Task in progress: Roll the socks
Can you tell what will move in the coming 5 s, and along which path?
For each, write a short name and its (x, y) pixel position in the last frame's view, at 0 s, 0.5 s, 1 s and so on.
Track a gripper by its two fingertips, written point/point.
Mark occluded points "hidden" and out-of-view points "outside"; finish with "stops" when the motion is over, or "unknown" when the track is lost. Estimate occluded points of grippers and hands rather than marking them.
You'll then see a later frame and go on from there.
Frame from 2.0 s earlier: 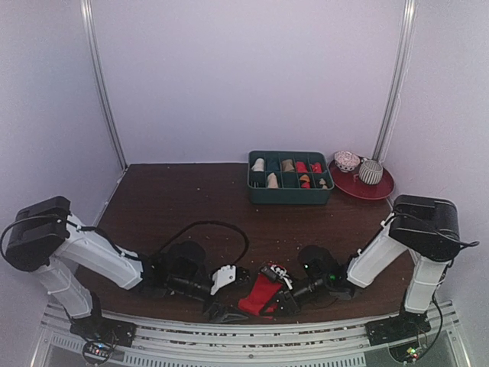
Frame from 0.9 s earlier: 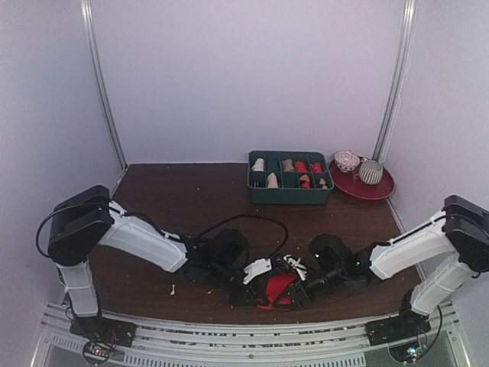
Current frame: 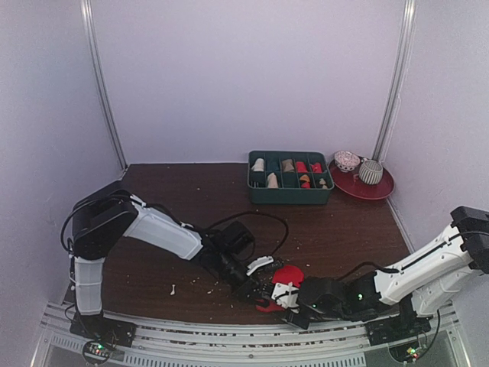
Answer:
red sock: (281, 290) (281, 290) (281, 291) (281, 291) (281, 291) (280, 292) (279, 296) (277, 302) (278, 304) stops
left gripper: (267, 306)/(268, 303) (267, 306)/(268, 303) (266, 307)/(267, 304) (266, 307)/(267, 304) (265, 307)/(266, 304) (265, 308)/(266, 305) (263, 310)/(264, 307) (264, 308)/(266, 305) (276, 290)/(279, 286) (287, 293)/(292, 289) (294, 294)/(298, 291)
right gripper: (280, 318)/(275, 306) (277, 314)/(272, 305) (273, 316)/(276, 307) (285, 311)/(291, 300) (276, 317)/(282, 301) (273, 315)/(278, 302) (271, 314)/(274, 305) (272, 314)/(273, 311) (274, 316)/(275, 313) stops

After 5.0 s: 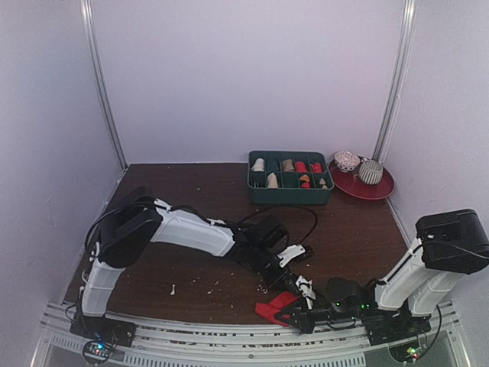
red sock: (279, 307) (285, 295) (267, 288) (264, 281) (261, 283) stops
left gripper: (295, 294)/(299, 291) (273, 284)/(278, 280) (261, 274)/(265, 270) (251, 265)/(255, 261) (246, 273)/(249, 268) (251, 296)/(249, 289) (251, 308)/(249, 301) (248, 307)/(249, 301) (254, 305)/(254, 300) (258, 303)/(259, 299) (259, 301)/(260, 298)
right gripper: (274, 317)/(275, 314) (286, 311)/(286, 308) (267, 304)/(268, 301) (266, 299)/(266, 296) (263, 300)/(264, 297) (263, 302)/(263, 299) (263, 301)/(263, 298) (263, 301)/(263, 298) (264, 301)/(264, 298) (268, 299)/(269, 295) (275, 296)/(277, 289)

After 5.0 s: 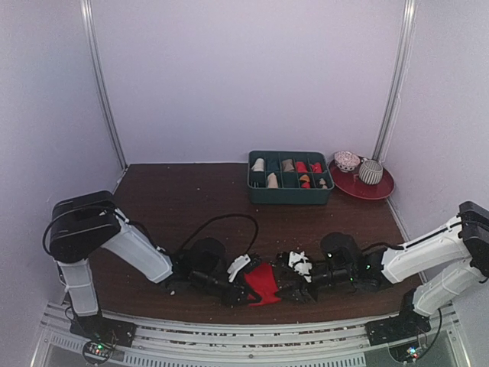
red sock: (261, 285) (261, 285) (259, 284) (253, 283) (249, 284) (248, 284) (251, 284) (256, 284) (256, 285) (254, 285) (250, 286)
left gripper: (259, 301)/(261, 298) (259, 302)/(260, 298) (255, 303)/(257, 298) (247, 303)/(249, 296) (240, 298)/(241, 294) (242, 308)/(238, 303) (245, 301)/(246, 297) (254, 298)/(255, 294) (254, 299)/(256, 295) (253, 300)/(255, 296) (244, 299)/(247, 295)
right gripper: (275, 296)/(277, 289) (275, 304)/(273, 293) (268, 304)/(269, 293) (257, 302)/(261, 293) (254, 301)/(254, 298) (254, 301)/(254, 298) (259, 299)/(259, 295) (273, 293)/(275, 285) (267, 305)/(268, 294) (267, 302)/(265, 293) (259, 300)/(257, 294)

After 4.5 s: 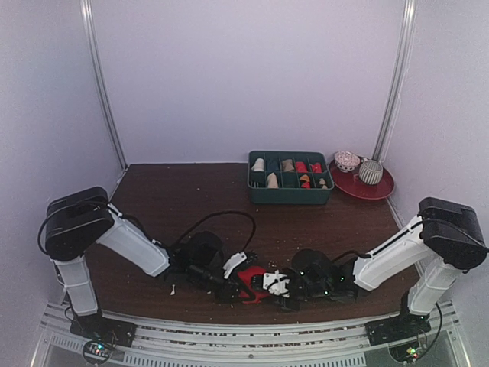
red sock: (254, 285) (249, 286) (245, 287) (245, 288) (248, 289) (247, 289) (247, 289) (246, 289) (245, 290) (241, 289) (246, 288)
left gripper: (253, 300)/(254, 296) (243, 299)/(246, 295) (234, 298)/(238, 294) (240, 309)/(235, 303) (243, 302)/(245, 298) (244, 299)/(246, 296) (245, 299)/(247, 295) (236, 299)/(239, 294) (228, 300)/(231, 293) (233, 304)/(229, 296) (241, 301)/(241, 295)
right gripper: (267, 302)/(264, 293) (258, 300)/(256, 294) (249, 298)/(248, 295) (251, 298)/(250, 295) (255, 298)/(254, 294) (263, 293)/(264, 287) (260, 301)/(260, 293) (256, 302)/(256, 295) (251, 302)/(253, 297) stops

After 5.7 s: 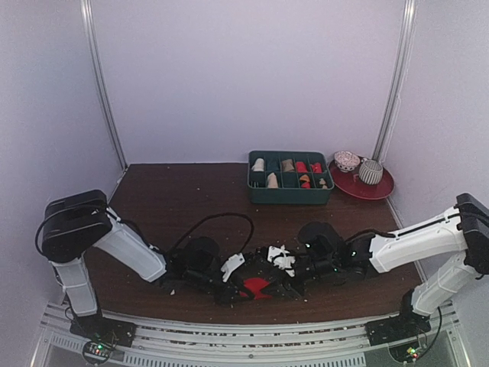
red sock: (256, 288) (257, 290) (250, 289) (244, 292) (245, 293) (250, 293) (255, 292) (259, 291) stops
left gripper: (252, 298)/(254, 294) (254, 300)/(255, 296) (237, 298)/(242, 291) (236, 296)/(240, 290) (238, 296)/(241, 291) (243, 295)/(245, 290) (247, 294)/(249, 289) (251, 293)/(254, 288) stops
right gripper: (262, 293)/(261, 289) (266, 297)/(265, 292) (255, 300)/(256, 296) (249, 301)/(248, 298) (248, 301)/(248, 298) (262, 282)/(259, 277) (277, 261)/(271, 254) (287, 246)/(280, 238) (275, 267)/(269, 262) (268, 281)/(264, 277) (260, 295)/(258, 291)

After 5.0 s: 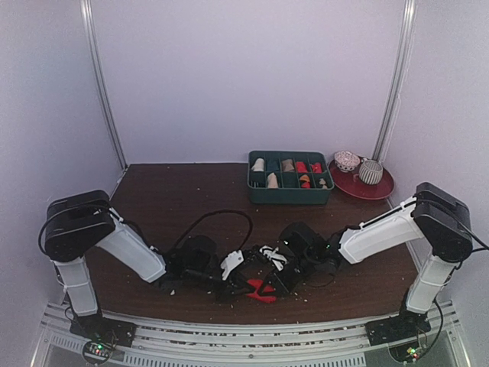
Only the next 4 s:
red sock: (260, 291) (268, 251) (289, 183) (291, 171) hidden hidden hidden (290, 183) (290, 183)
left gripper: (253, 292)/(255, 288) (235, 266)/(239, 262) (222, 242)/(226, 238) (221, 239)/(226, 235) (222, 241)/(227, 237) (223, 242)/(228, 239) (224, 243)/(228, 239) (223, 244)/(228, 240) (220, 229)/(224, 224)
right gripper: (261, 295)/(258, 291) (269, 256)/(267, 253) (292, 187)/(290, 183) (292, 177)/(291, 173) (290, 181)/(288, 177) (288, 184)/(285, 180) (287, 186)/(284, 182) (289, 183)/(283, 178) (291, 168)/(288, 164)

